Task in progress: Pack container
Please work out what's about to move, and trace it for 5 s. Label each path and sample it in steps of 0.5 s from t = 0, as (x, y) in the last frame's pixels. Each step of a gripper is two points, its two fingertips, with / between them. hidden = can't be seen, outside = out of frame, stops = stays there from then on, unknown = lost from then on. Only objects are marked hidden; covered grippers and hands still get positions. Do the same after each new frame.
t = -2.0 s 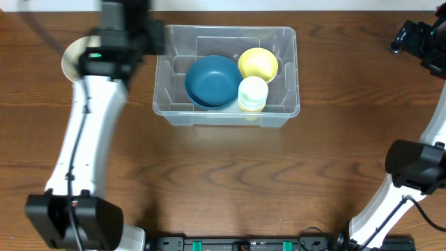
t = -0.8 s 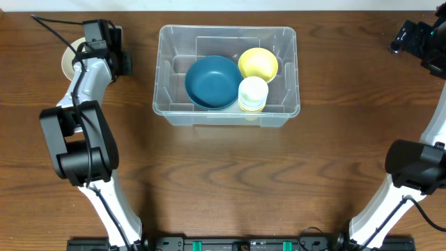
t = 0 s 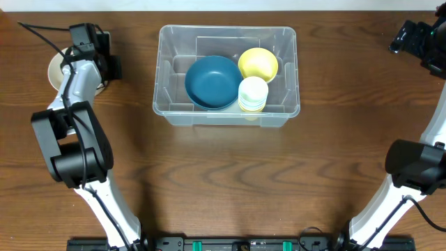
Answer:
large beige bowl: (77, 70) (87, 47) (142, 26) (200, 52) (204, 65) (212, 74) (213, 80) stops
left gripper: (101, 72)/(107, 71) (108, 49)/(115, 49) (155, 39)/(162, 41) (218, 66)/(223, 69) (223, 79)/(228, 82) (224, 83)/(232, 88) (213, 77)/(232, 88) (184, 67)/(218, 81) (136, 85)/(197, 103) (91, 139)/(167, 156) (81, 158)/(143, 164)

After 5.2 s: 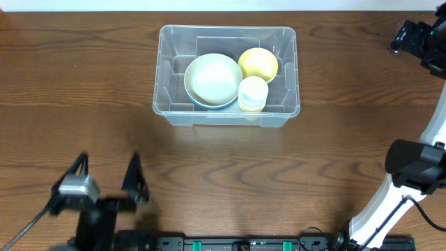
left gripper: (85, 153)/(137, 152) (114, 128)/(157, 130) (124, 139)/(163, 139) stops
right gripper: (392, 49)/(424, 66) (392, 49)/(424, 66) (392, 49)/(424, 66) (392, 49)/(424, 66) (391, 49)/(424, 65) (361, 61)/(400, 72) (308, 80)/(357, 80) (309, 76)/(357, 65) (309, 139)/(354, 119) (312, 139)/(355, 128) (315, 144)/(358, 135)

